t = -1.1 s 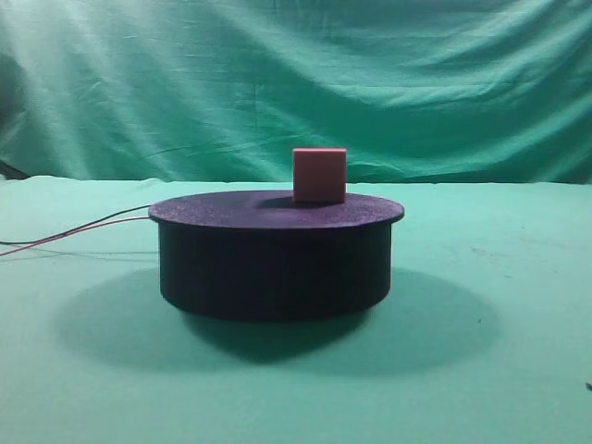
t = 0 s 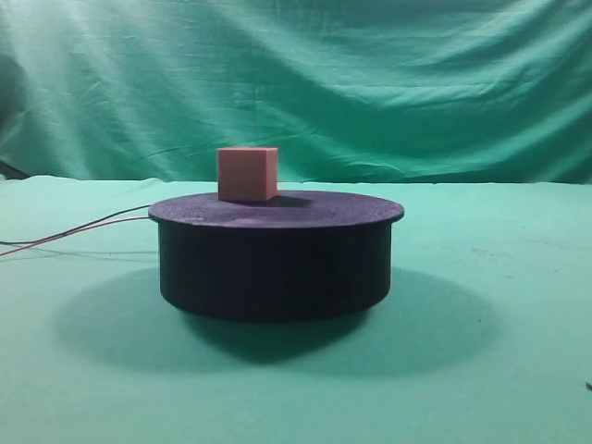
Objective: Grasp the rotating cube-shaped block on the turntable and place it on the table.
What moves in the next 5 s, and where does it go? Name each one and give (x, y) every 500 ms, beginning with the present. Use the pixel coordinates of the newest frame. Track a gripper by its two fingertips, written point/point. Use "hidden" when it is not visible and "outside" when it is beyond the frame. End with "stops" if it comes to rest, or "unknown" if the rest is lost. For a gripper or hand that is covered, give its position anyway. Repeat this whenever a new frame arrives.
reddish cube block: (248, 174) (226, 177) (225, 180) (254, 183) (295, 183) (328, 180) (365, 86) (432, 120) (505, 182) (577, 244) (590, 256)
black robot gripper: outside outside outside (373, 15)/(468, 55) (325, 90)/(430, 121) (286, 157)/(384, 181) (314, 88)/(398, 88) outside outside outside outside

